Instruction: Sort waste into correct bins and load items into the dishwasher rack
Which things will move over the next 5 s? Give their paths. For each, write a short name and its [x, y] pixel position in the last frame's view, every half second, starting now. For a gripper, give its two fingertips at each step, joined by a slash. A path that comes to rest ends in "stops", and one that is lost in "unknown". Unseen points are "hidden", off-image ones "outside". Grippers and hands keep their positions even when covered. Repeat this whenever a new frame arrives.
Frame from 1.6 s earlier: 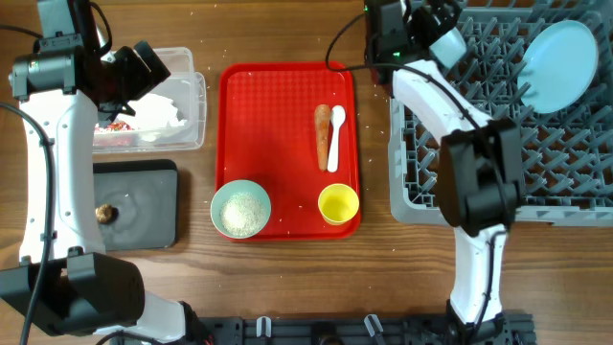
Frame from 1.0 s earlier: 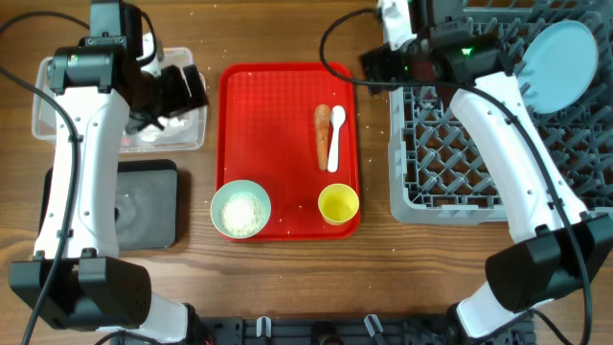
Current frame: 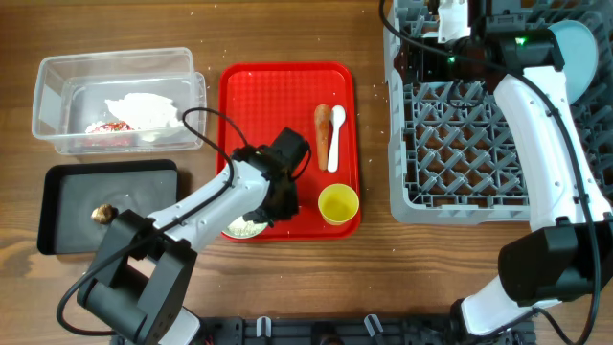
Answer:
mint green bowl: [243, 209] [207, 188] [171, 167] [149, 183] [135, 184] [122, 183] [111, 179] [106, 174] [110, 177] [116, 182] [140, 180]
white rice: [245, 216] [209, 194] [172, 172] [146, 195] [135, 218] stops
robot's left gripper: [269, 215]/[281, 214] [273, 195]/[273, 195] [199, 151]/[199, 151] [153, 167]/[153, 166] [129, 168]/[129, 168] [109, 171]/[109, 171] [98, 168]/[98, 168] stops
robot's right gripper: [396, 64]/[434, 62] [396, 65]/[434, 63] [396, 68]/[434, 67] [397, 74]/[434, 73] [398, 80]/[434, 80] stops

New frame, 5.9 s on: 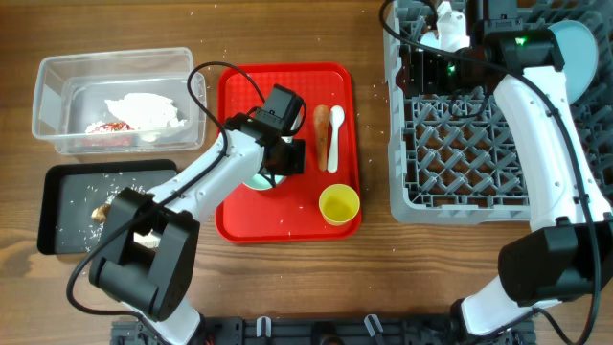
mint green bowl: [266, 162] [267, 160] [267, 159] [267, 159] [270, 152] [348, 125] [445, 94] [503, 77] [505, 82] [503, 88] [497, 95]
robot's left gripper: [291, 163]/[291, 163] [250, 125]/[297, 116] [139, 137]/[180, 103] [138, 140]/[178, 106] [138, 141]/[178, 107] [138, 140]/[178, 106] [138, 137]/[178, 103] [137, 132]/[177, 98] stops
robot's right gripper: [398, 81]/[433, 80] [385, 69]/[417, 69] [288, 125]/[317, 120] [290, 147]/[306, 147] [295, 151]/[296, 151] [444, 67]/[445, 67] [519, 86]/[520, 86] [518, 100]/[519, 99] [515, 76]/[516, 75] [514, 73]/[514, 73] [502, 79]/[502, 79]

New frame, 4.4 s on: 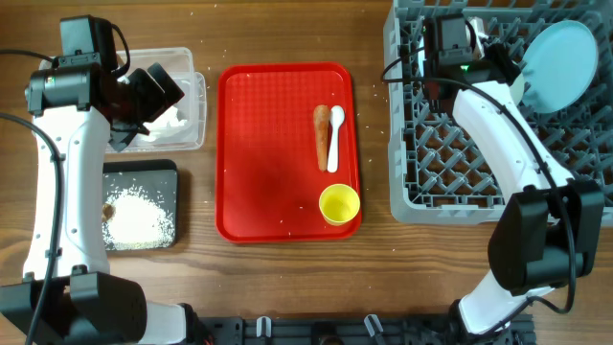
mint green bowl: [506, 86] [494, 94] [507, 101] [495, 110] [467, 123] hidden hidden hidden [446, 137] stops
robot's left gripper: [137, 128]/[176, 95] [137, 128]/[176, 94] [137, 128]/[176, 94] [136, 125]/[176, 92] [136, 125]/[176, 92] [136, 125]/[176, 92] [137, 133]/[177, 99] [168, 126]/[212, 100] [279, 122]/[321, 114] [310, 139]/[332, 136] [314, 138]/[318, 137]
robot's right gripper: [517, 70]/[518, 70] [504, 80]/[504, 79] [517, 86]/[518, 85] [502, 99]/[503, 99] [454, 115]/[465, 105] [418, 121]/[455, 91] [363, 110]/[410, 86] [330, 102]/[359, 99] [393, 74]/[427, 85] [401, 79]/[435, 89] [402, 83]/[436, 93]

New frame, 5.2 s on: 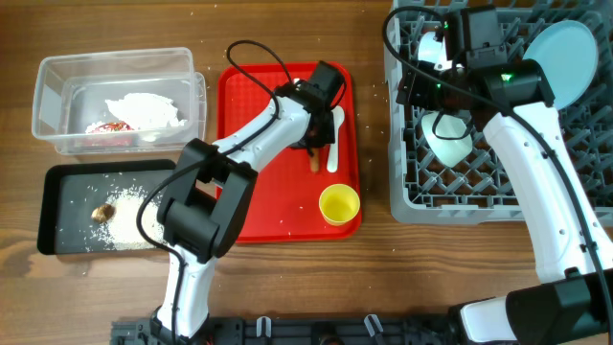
carrot: [315, 139] [176, 117] [107, 187] [132, 203] [145, 188] stops
yellow cup: [339, 204] [339, 204] [339, 204] [339, 204] [339, 204] [339, 204] [338, 193] [293, 119] [261, 71] [269, 72] [269, 70]
robot's left gripper: [310, 140]/[314, 140] [195, 103]/[200, 101] [98, 187]/[102, 182] [119, 213]/[127, 196] [138, 138]/[161, 116] [305, 162]/[340, 176] [328, 186]/[328, 186] [288, 127]/[288, 127] [254, 80]/[254, 80] [263, 81]/[263, 81] [267, 83]/[267, 83]
robot's right gripper: [401, 86]/[437, 95] [401, 88]/[438, 97] [400, 87]/[438, 96] [400, 90]/[439, 99] [400, 90]/[439, 98] [400, 92]/[439, 100] [400, 93]/[439, 100] [378, 81]/[415, 87] [309, 68]/[328, 58] [279, 83]/[296, 70] [290, 71]/[304, 56]

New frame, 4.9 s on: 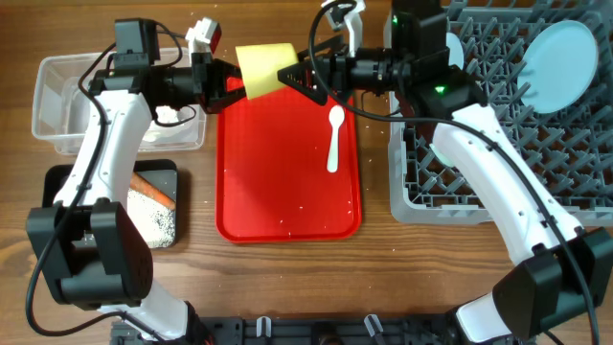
yellow cup: [266, 69] [282, 72] [298, 75] [325, 64] [370, 68] [469, 94] [526, 147] [512, 154] [508, 159] stops
robot's left gripper: [264, 82]/[264, 82] [270, 77]/[270, 77] [291, 83]/[291, 83] [292, 84]/[291, 82] [253, 70]/[255, 64] [199, 109]/[213, 100] [189, 114]/[205, 105] [189, 117]/[205, 108] [186, 120]/[208, 106] [178, 128]/[207, 111] [178, 129]/[207, 112]
robot's right gripper: [281, 76]/[296, 60] [314, 74]/[319, 55] [298, 84]/[299, 63] [306, 80]/[305, 61] [372, 63]/[383, 63] [468, 96]/[504, 106] [522, 130]/[554, 151] [506, 129]/[546, 153] [471, 89]/[509, 107] [324, 100]/[356, 104] [322, 114]/[349, 120]

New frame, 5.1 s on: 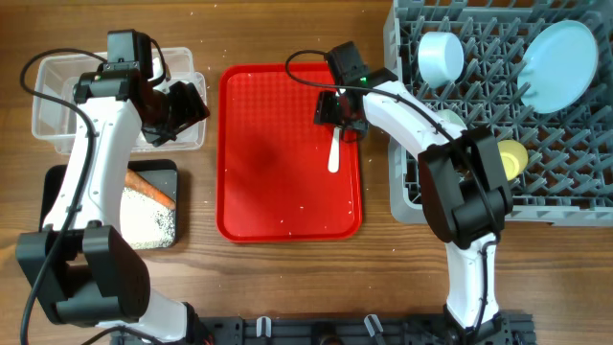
white plastic spoon: [336, 138] [327, 139] [323, 140] [321, 140] [320, 143] [378, 118] [428, 100] [407, 108] stops
robot's right gripper: [321, 116]/[347, 122] [325, 112]/[336, 115] [316, 122]/[334, 123] [315, 118]/[326, 120] [316, 120]/[318, 120] [356, 90]/[358, 90] [421, 63]/[423, 62] [402, 62]/[433, 58] [435, 50]/[499, 41] [463, 56]/[541, 39] [438, 135]/[494, 128]

